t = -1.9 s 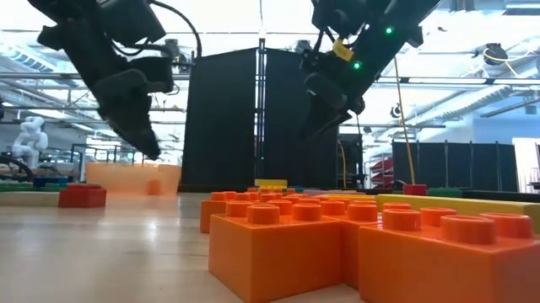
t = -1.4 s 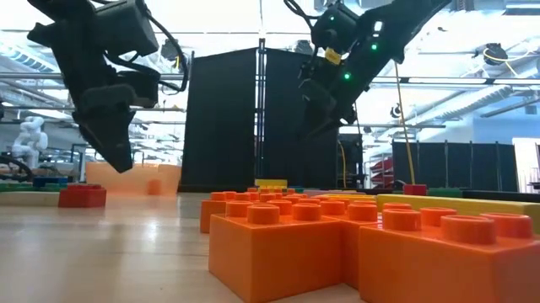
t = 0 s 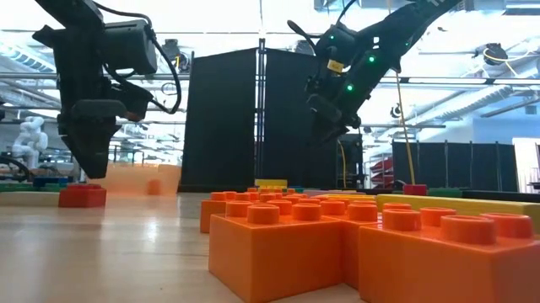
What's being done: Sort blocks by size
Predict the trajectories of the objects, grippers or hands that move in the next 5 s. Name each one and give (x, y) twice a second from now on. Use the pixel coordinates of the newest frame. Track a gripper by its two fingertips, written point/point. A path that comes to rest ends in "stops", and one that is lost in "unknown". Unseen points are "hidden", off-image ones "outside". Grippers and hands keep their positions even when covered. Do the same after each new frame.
long orange block: hidden hidden hidden hidden hidden hidden hidden hidden (120, 191) (138, 189) (148, 188)
small red block: hidden hidden hidden hidden hidden hidden (87, 191) (119, 192) (142, 192) (149, 192) (151, 192)
robot's left gripper: (92, 177)/(100, 177) (69, 176)/(84, 180) (42, 176)/(51, 180) (32, 183)/(40, 189) (25, 189)/(28, 198) (34, 190)/(36, 195) (64, 190)/(65, 195) (99, 192)/(101, 196) (126, 192)/(130, 194) (146, 190)/(149, 190) (157, 187)/(161, 186)
robot's right gripper: (306, 148)/(314, 148) (306, 148)/(314, 149) (308, 149)/(316, 150) (307, 149)/(314, 150) (307, 149)/(314, 150) (365, 128)/(370, 130) (384, 96)/(392, 99) (387, 107)/(395, 110) (376, 99)/(384, 104) stops

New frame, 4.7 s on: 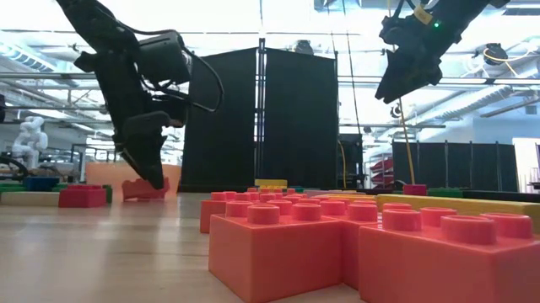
long orange block: (145, 189) (150, 189) (161, 189) (170, 183) (167, 182) (173, 179) (192, 167) (220, 148) (249, 128) (256, 123) (257, 120)
robot's left gripper: (154, 188)/(158, 187) (158, 187)/(161, 187) (171, 192)/(174, 193) (174, 185)/(175, 186) (188, 181)/(189, 182) (189, 180)/(188, 181) (198, 176)/(196, 178) (213, 168)/(210, 170) (262, 125)/(260, 124) (268, 117)/(266, 116) (270, 115)/(267, 114)
robot's right gripper: (376, 99)/(384, 103) (374, 97)/(382, 102) (373, 96)/(380, 101) (372, 113)/(379, 115) (376, 124)/(383, 124) (380, 126)/(387, 127) (372, 121)/(379, 123) (370, 127)/(376, 128) (372, 131)/(378, 132) stops

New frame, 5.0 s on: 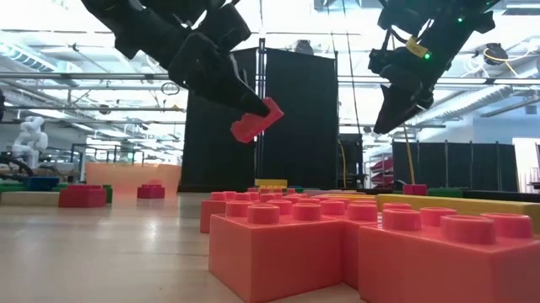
long orange block: (257, 120) (258, 152) (313, 116) (380, 70) (427, 31) (496, 9) (522, 7) (519, 19) (501, 31) (481, 21) (463, 19)
robot's left gripper: (270, 115)/(267, 114) (272, 146)/(269, 147) (321, 110)/(319, 106) (395, 50)/(396, 41) (422, 18)/(424, 7) outside outside outside (507, 29)/(512, 14) (481, 4)/outside (463, 5)/outside
robot's right gripper: (375, 133)/(382, 134) (374, 132)/(379, 133) (376, 133)/(382, 134) (399, 113)/(403, 114) (399, 103)/(404, 105) (404, 104)/(407, 106) (440, 112)/(442, 112) (453, 107)/(455, 106) (474, 66)/(475, 77) (495, 71)/(489, 83) (479, 85)/(475, 94)

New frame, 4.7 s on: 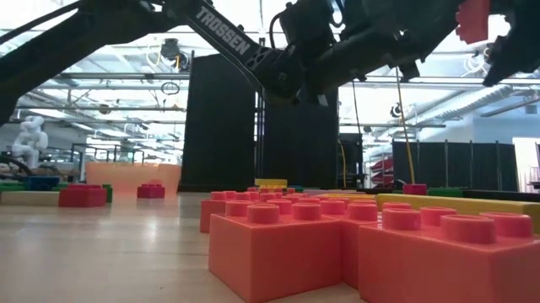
long orange block: (474, 12) (456, 24) (455, 36) (454, 41) (454, 43) (460, 48) (468, 54) hidden hidden hidden hidden
robot's left gripper: outside (458, 12)/outside (455, 26)/(460, 14) (456, 31)/(462, 18) (455, 32)/(461, 20) (455, 33)/(461, 21) (444, 48)/(447, 23) (436, 30)/(419, 5) (436, 53)/(424, 28) (443, 68)/(440, 48) (449, 84)/(456, 71)
robot's right gripper: (492, 77)/(487, 87) (474, 101)/(471, 108) (467, 95)/(465, 108) (456, 63)/(450, 87) (450, 48)/(444, 71) (448, 56)/(445, 65) (467, 65)/(461, 77) outside outside outside outside

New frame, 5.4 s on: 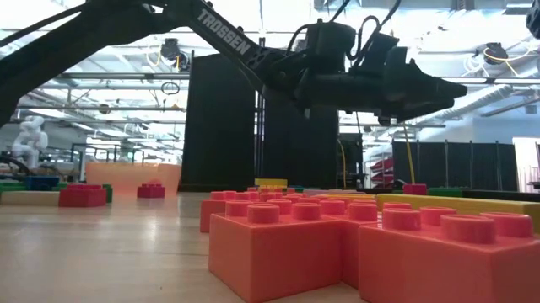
long red block: hidden hidden hidden hidden hidden hidden hidden (525, 200) (525, 200) (525, 200) (500, 194)
robot's left gripper: (456, 99)/(468, 87) (441, 133)/(452, 126) (399, 124)/(405, 126) (341, 178)/(338, 182) (333, 156)/(329, 158) (302, 129)/(301, 131) (292, 128)/(290, 130) (292, 129)/(290, 132) (284, 139)/(283, 142) (288, 135)/(288, 138) (280, 125)/(282, 131)
robot's right gripper: outside outside (528, 122)/outside outside outside outside (512, 194)/(534, 197) (537, 165)/(524, 161) outside/(527, 185) outside/(530, 201) (509, 208)/(497, 204)

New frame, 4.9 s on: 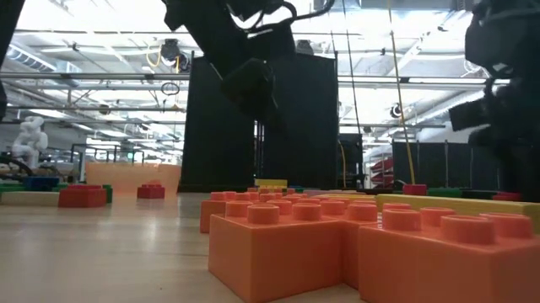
long red block: (517, 200) (429, 167) (339, 61) (332, 43) (321, 35) (310, 31) (348, 34) (440, 20) hidden hidden hidden
robot's left gripper: (283, 130)/(284, 134) (276, 89)/(280, 85) (279, 72)/(278, 61) (291, 64)/(291, 50) (303, 59)/(306, 39) (304, 59)/(308, 39) (303, 71)/(306, 54) (303, 71)/(306, 55) (303, 71)/(306, 55) (301, 80)/(304, 66) (301, 81)/(304, 67)
robot's right gripper: (527, 212)/(512, 207) (414, 162)/(409, 162) (331, 50)/(332, 60) (325, 30)/(325, 42) (315, 23)/(315, 35) (304, 18)/(304, 31) (342, 21)/(338, 35) (473, 8)/(451, 43) outside outside outside

